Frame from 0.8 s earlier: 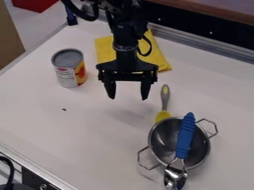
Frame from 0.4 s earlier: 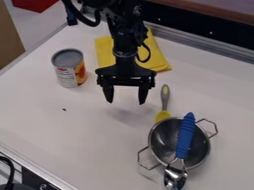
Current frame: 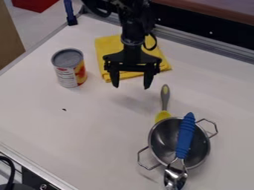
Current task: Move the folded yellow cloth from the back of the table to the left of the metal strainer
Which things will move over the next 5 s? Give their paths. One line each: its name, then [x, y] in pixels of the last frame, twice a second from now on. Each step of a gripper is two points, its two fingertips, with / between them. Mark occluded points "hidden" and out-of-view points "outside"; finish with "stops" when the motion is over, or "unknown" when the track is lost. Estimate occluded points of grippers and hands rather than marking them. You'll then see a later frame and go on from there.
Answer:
folded yellow cloth: [130, 56] [130, 56] [130, 55] [129, 55] [124, 62] [120, 73] [118, 86] [114, 99] [108, 107] [102, 116] [98, 123]
black robot gripper: [116, 87]/[146, 88] [129, 66]/[152, 64] [132, 61]/[142, 60] [132, 61]/[137, 60] [124, 69]/[129, 69] [118, 81]/[122, 81] [114, 95]/[119, 95] [107, 106]/[112, 107] [97, 115]/[103, 116] [89, 122]/[94, 124] [85, 128]/[90, 130]

